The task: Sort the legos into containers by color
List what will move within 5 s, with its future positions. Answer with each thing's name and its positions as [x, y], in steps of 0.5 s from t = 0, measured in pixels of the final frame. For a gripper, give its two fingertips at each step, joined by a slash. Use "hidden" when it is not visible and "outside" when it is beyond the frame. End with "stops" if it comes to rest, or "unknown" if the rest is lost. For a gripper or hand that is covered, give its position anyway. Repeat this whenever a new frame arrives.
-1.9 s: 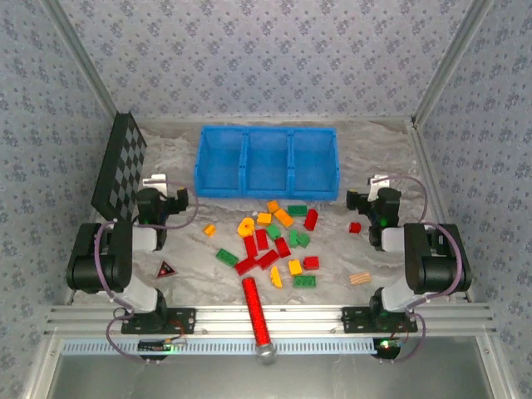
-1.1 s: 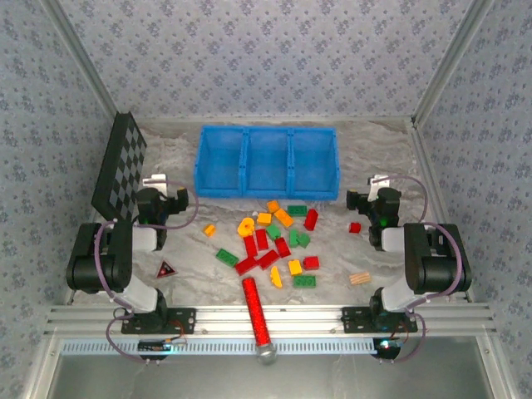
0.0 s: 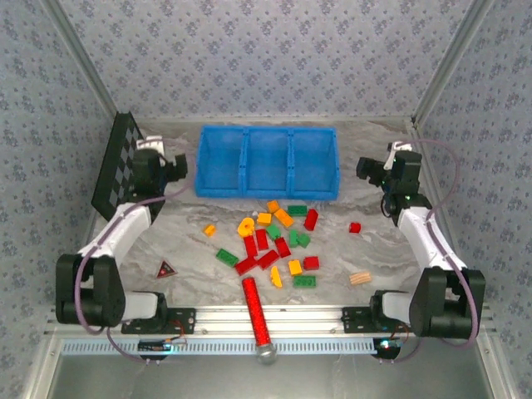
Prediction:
small red brick: [355, 227] [355, 227] [355, 227] hidden hidden hidden hidden [308, 181] stops
robot's left gripper: [147, 161]/[178, 157] [178, 164]/[209, 167] [179, 167]/[211, 171] [179, 167]/[211, 171] [179, 168]/[211, 172] [175, 170]/[207, 174] [175, 177]/[208, 180] [208, 203]/[237, 211] [228, 217]/[251, 226] [237, 220]/[256, 227] [244, 222]/[257, 226]
robot's right gripper: [365, 162]/[392, 168] [351, 205]/[374, 213] [346, 220]/[364, 226] [347, 224]/[359, 226] [347, 224]/[356, 225] [320, 167]/[328, 165] [306, 174]/[314, 172] [303, 178]/[316, 174] [307, 168]/[320, 164] [318, 208]/[332, 205] [322, 223]/[336, 222]

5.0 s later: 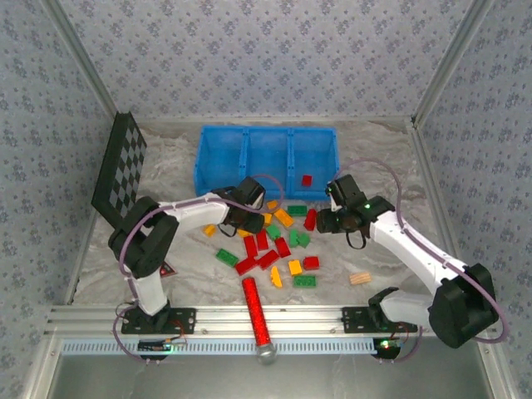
yellow ring-shaped brick: [246, 227] [243, 217] [231, 194] [222, 176] [225, 178] [226, 181] [228, 181] stops
robot's left gripper: [244, 222]/[257, 226] [242, 223]/[253, 226] [231, 179]/[243, 182] [219, 166]/[230, 168] [219, 171]/[230, 172] [222, 175]/[233, 176] [219, 175]/[236, 176] [219, 166]/[239, 167] [214, 155]/[234, 155] [192, 208]/[214, 208] [193, 229]/[215, 229]
robot's right gripper: [322, 223]/[336, 222] [312, 239]/[327, 237] [301, 245]/[317, 242] [301, 248]/[319, 244] [297, 245]/[315, 239] [296, 242]/[313, 235] [297, 240]/[311, 233] [301, 242]/[310, 238] [296, 215]/[305, 212] [268, 172]/[277, 169] [271, 175]/[279, 172]

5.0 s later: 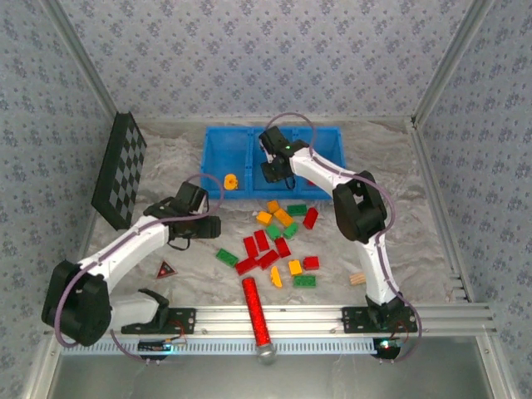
robot's left gripper: [193, 229]/[215, 229] [195, 233]/[217, 233] [198, 236]/[217, 237] [204, 236]/[216, 236] [207, 230]/[217, 230] [207, 206]/[222, 208] [200, 229]/[218, 231] [208, 230]/[221, 232] [210, 229]/[219, 229] [218, 167]/[226, 168] [228, 167]/[236, 168]
robot's right gripper: [271, 175]/[279, 172] [266, 176]/[279, 171] [268, 167]/[283, 162] [297, 209]/[314, 204] [307, 232]/[324, 229] [308, 240]/[327, 237] [306, 242]/[327, 240] [305, 248]/[327, 246] [304, 258]/[326, 256] [300, 258]/[320, 256] [297, 255]/[315, 254]

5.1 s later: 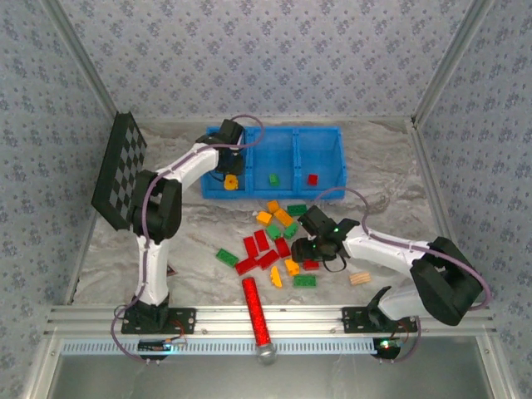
square red brick: [311, 263] [315, 265] [320, 262] hidden hidden hidden hidden [318, 175] stops
long green brick: [227, 257] [227, 257] [227, 257] [227, 257] [227, 257] [227, 257] [225, 260] [227, 252] [245, 203] hidden hidden
robot's left gripper: [228, 168]/[236, 169] [228, 171]/[238, 172] [223, 171]/[240, 173] [208, 174]/[228, 173] [203, 250]/[223, 243] [213, 258]/[229, 244] [217, 264]/[232, 249] [219, 264]/[227, 258] [241, 200]/[249, 196] [265, 166]/[273, 163] [272, 174]/[281, 172]
robot's right gripper: [297, 256]/[314, 254] [309, 265]/[325, 264] [313, 249]/[324, 248] [315, 187]/[326, 187] [315, 171]/[326, 170] [312, 171]/[324, 170] [309, 168]/[324, 166] [309, 174]/[326, 172] [300, 241]/[317, 239] [291, 258]/[309, 253] [288, 265]/[306, 260]

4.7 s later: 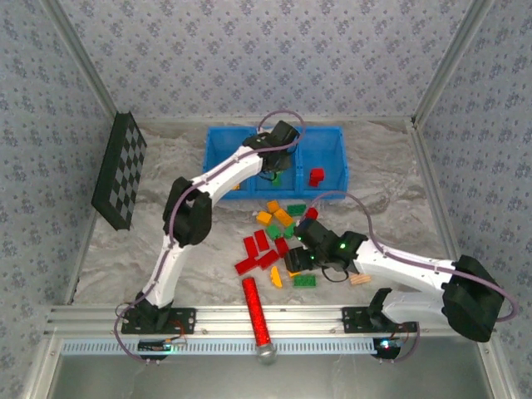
long green brick: [304, 281] [304, 281] [304, 281] [304, 281] hidden [314, 298] [316, 300] hidden hidden hidden hidden
robot's left gripper: [271, 165]/[279, 163] [271, 175]/[283, 173] [268, 175]/[284, 172] [259, 171]/[276, 168] [244, 182]/[262, 179] [232, 189]/[250, 185] [228, 194]/[246, 190] [231, 204]/[250, 201] [249, 254]/[269, 252] [264, 273]/[282, 268] [266, 282]/[284, 278]
robot's right gripper: [290, 261]/[308, 256] [287, 268]/[305, 262] [287, 271]/[305, 265] [292, 278]/[312, 270] [292, 288]/[310, 277] [292, 299]/[309, 286] [300, 302]/[316, 292] [314, 297]/[322, 293] [322, 227]/[331, 227] [291, 160]/[299, 158] [268, 164]/[275, 161]

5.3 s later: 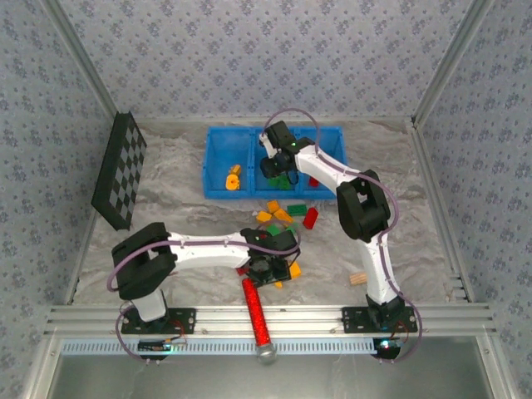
curved yellow brick: [276, 277] [274, 278] [265, 253] hidden hidden hidden [234, 178] stops
square yellow brick: [293, 269] [293, 269] [293, 269] hidden hidden hidden hidden hidden [249, 160] hidden hidden
robot's left gripper: [267, 283]/[283, 279] [271, 283]/[278, 282] [263, 262]/[269, 260] [218, 182]/[225, 179] [225, 176]/[231, 174] [232, 182]/[239, 179] [227, 177]/[241, 172] [215, 172]/[231, 167] [191, 217]/[208, 213] [199, 244]/[217, 244] [199, 252]/[219, 251]
robot's right gripper: [267, 170]/[276, 167] [265, 170]/[279, 164] [282, 163]/[303, 156] [295, 236]/[319, 230] [288, 269]/[313, 260] [288, 272]/[309, 264] [289, 273]/[305, 266] [287, 255]/[296, 252] [261, 174]/[269, 170] [229, 166]/[236, 161] [222, 180]/[230, 173]

